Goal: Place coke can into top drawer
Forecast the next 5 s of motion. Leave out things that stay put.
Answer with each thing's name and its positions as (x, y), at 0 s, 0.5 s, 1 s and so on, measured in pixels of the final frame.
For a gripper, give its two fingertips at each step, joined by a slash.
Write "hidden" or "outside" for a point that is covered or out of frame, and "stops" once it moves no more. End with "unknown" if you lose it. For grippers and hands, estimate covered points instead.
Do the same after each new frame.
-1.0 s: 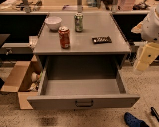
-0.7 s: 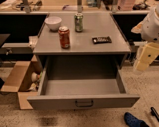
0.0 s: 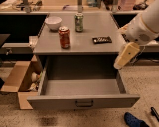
red coke can: (64, 37) (64, 37) (64, 37) (64, 37) (64, 37) (64, 37) (64, 37) (64, 37) (64, 37) (70, 39) (76, 43)
robot gripper with yellowish fingers: (117, 67)/(118, 31) (107, 61)/(110, 27) (98, 55)/(102, 24) (89, 49)/(95, 21) (80, 45)/(88, 21) (71, 42)/(81, 21) (66, 40)/(75, 22) (60, 38)/(68, 23) (58, 37)/(64, 28) (64, 40)/(70, 29) (70, 45)/(76, 31)

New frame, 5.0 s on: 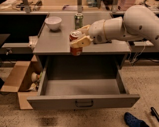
red coke can: (76, 43) (78, 47) (85, 60) (91, 68) (94, 72) (94, 77) (93, 79) (93, 80) (93, 80) (93, 78) (93, 78)
robot gripper with yellowish fingers: (70, 45)/(76, 31) (73, 49)/(78, 36) (80, 63)/(84, 50) (86, 72)/(89, 58) (89, 76)/(91, 62) (89, 80)/(92, 68) (89, 81)/(92, 71) (89, 82)/(91, 71) (89, 82)/(91, 71) (89, 82)/(94, 68) (90, 88)/(98, 64)

